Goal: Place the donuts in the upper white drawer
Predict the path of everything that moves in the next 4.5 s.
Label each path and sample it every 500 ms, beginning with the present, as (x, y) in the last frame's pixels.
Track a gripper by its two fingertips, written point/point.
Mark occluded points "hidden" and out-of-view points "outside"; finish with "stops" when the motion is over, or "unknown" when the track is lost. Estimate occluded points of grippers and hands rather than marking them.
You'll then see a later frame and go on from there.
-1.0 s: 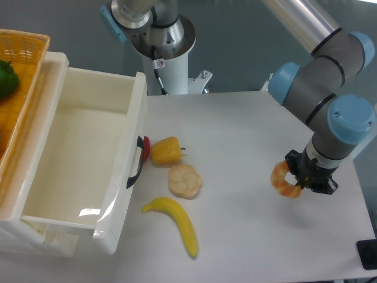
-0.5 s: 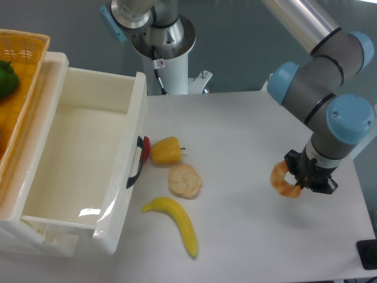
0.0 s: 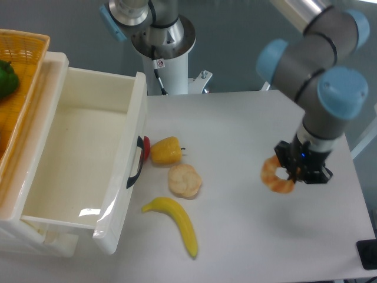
orange donut: (279, 175) (229, 156) (153, 146) (80, 149) (66, 162) (60, 180) stops
gripper: (297, 183)/(297, 183) (240, 162)/(240, 162) (168, 152)/(168, 152) (97, 157)/(94, 155) (97, 171)/(69, 145) (96, 171)/(68, 145) (142, 172)/(108, 149) (229, 173)/(191, 156) (267, 183)/(233, 164) (281, 193)/(250, 174)

